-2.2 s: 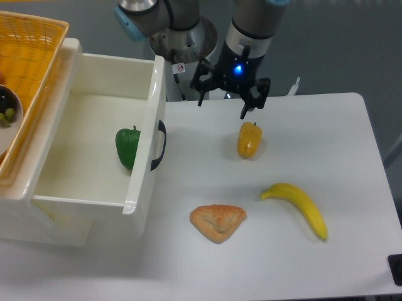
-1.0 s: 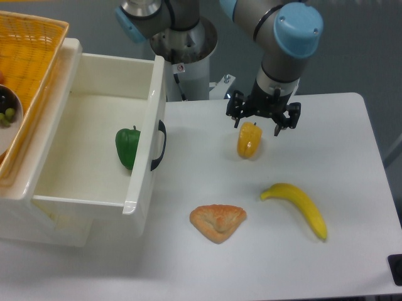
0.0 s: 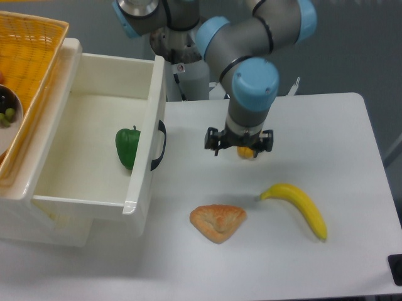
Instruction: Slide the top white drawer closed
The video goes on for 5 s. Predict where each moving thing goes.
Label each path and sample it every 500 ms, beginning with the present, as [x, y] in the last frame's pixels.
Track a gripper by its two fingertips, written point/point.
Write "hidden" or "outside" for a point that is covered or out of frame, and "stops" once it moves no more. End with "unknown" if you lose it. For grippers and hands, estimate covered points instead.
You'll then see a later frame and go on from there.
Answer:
top white drawer: [102, 140] [102, 140] [102, 140] [101, 140] [98, 140] [95, 140] [92, 139] [87, 140] [80, 142] [76, 141] [72, 141]
green bell pepper: [129, 148] [129, 148] [129, 148] [128, 148] [125, 147] [122, 147] [119, 146] [113, 147] [106, 148] [102, 148] [98, 147]
gripper: [255, 151]/[219, 151] [234, 164]/[199, 161] [219, 166]/[185, 162] [212, 167]/[179, 162] [208, 168]/[174, 162] [204, 168]/[170, 163] [201, 168]/[167, 162] [196, 168]/[162, 162] [189, 168]/[154, 161] [184, 167]/[149, 159] [181, 167]/[147, 158]

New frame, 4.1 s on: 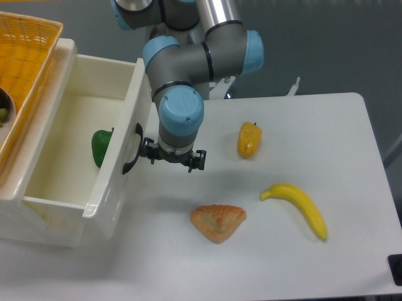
top white drawer: [79, 142] [76, 141] [72, 141] [68, 140] [64, 140] [59, 139] [54, 138] [47, 137] [42, 136] [38, 135] [35, 135]
green bell pepper: [106, 149] [102, 148] [98, 147] [94, 147] [89, 146] [84, 145] [78, 144] [72, 142] [66, 141] [62, 141] [58, 140]
gripper: [188, 168]/[154, 160] [183, 167]/[149, 159] [181, 166]/[147, 158] [176, 165]/[142, 156] [173, 165]/[139, 156] [167, 164]/[133, 154] [161, 164]/[127, 153] [154, 162]/[120, 151] [150, 161]/[116, 150] [145, 161]/[111, 148] [141, 159]/[107, 146]

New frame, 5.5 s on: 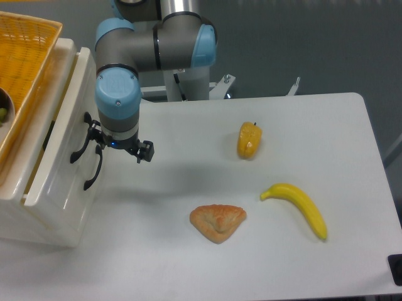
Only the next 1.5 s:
gripper: [139, 159]/[106, 146] [135, 158]/[102, 145] [137, 159]/[104, 146] [173, 163]/[139, 151]

